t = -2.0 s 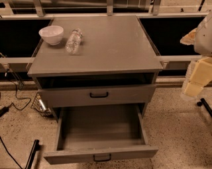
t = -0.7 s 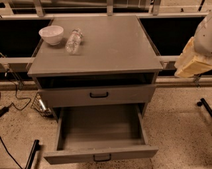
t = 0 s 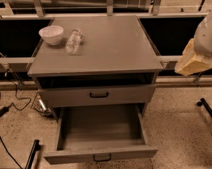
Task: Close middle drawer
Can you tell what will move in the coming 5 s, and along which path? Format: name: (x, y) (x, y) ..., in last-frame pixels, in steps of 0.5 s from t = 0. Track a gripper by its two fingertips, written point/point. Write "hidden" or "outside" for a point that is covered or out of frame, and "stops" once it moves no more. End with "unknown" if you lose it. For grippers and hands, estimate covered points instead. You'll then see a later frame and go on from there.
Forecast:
robot gripper: (175, 68)/(176, 71) (173, 75)/(174, 79) (168, 91)/(169, 95) (168, 107)/(169, 110) (168, 122)/(169, 125) (166, 126)/(167, 130) (162, 136)/(162, 140) (158, 148)/(159, 151) (157, 152)/(158, 155) (151, 156)/(152, 159) (145, 160)/(145, 163)

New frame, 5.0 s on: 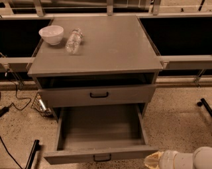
robot gripper: (145, 160)/(145, 163) (141, 161)/(141, 164) (138, 164)/(138, 167) (136, 165)/(136, 168) (134, 165)/(134, 168) (133, 164)/(133, 167) (131, 162)/(131, 165) (128, 160)/(128, 163) (125, 158)/(125, 161) (123, 155)/(122, 158) (123, 153)/(122, 156)

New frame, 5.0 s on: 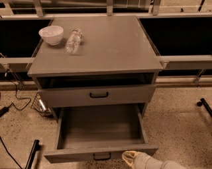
gray drawer with black handle: (101, 134) (101, 132) (101, 130) (100, 126) (100, 121) (100, 121) (100, 120) (100, 118) (99, 115) stops
robot gripper: (123, 153)/(122, 156) (122, 150)/(121, 153) (121, 147)/(120, 150) (119, 140)/(118, 142) (118, 132)/(117, 135) (117, 130)/(115, 132) (115, 127)/(114, 129) (113, 123)/(112, 126) (110, 118)/(108, 120) (111, 119)/(109, 121) (112, 121)/(110, 124)

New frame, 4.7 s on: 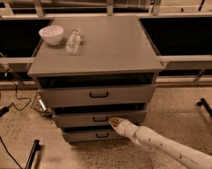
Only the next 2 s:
robot gripper: (111, 119)/(110, 121) (112, 123)/(111, 125) (113, 125)/(112, 127) stops

